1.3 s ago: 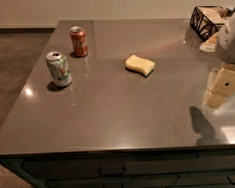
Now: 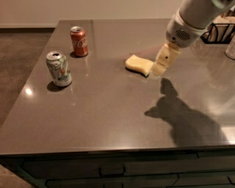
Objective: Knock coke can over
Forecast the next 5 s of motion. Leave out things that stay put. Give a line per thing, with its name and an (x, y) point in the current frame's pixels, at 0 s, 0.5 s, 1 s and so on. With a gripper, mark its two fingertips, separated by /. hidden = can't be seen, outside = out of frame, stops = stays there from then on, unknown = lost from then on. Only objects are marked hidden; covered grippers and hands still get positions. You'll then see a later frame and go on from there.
red Coca-Cola can: (79, 42) (79, 42) (79, 42) (79, 42) (79, 42) (79, 42) (79, 42) (79, 41) (81, 39) (83, 37) (91, 39)
robot gripper: (154, 76)/(174, 32) (130, 68)/(155, 31) (109, 60)/(137, 28) (94, 55)/(119, 26) (83, 53)/(106, 27) (78, 49)/(100, 26) (73, 45)/(94, 25) (71, 41)/(85, 28) (74, 38)/(81, 30) (75, 37)/(82, 29) (83, 40)/(90, 31)

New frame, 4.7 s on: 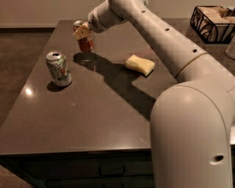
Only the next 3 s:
red Coca-Cola can: (83, 37) (95, 42) (104, 48) (111, 54) (114, 58) (110, 61) (104, 66)
robot gripper: (76, 36)/(83, 28) (87, 42)/(94, 33) (97, 49)/(103, 40) (105, 56)/(110, 46) (109, 62)/(113, 51) (109, 67)/(112, 56) (111, 74)/(113, 61)

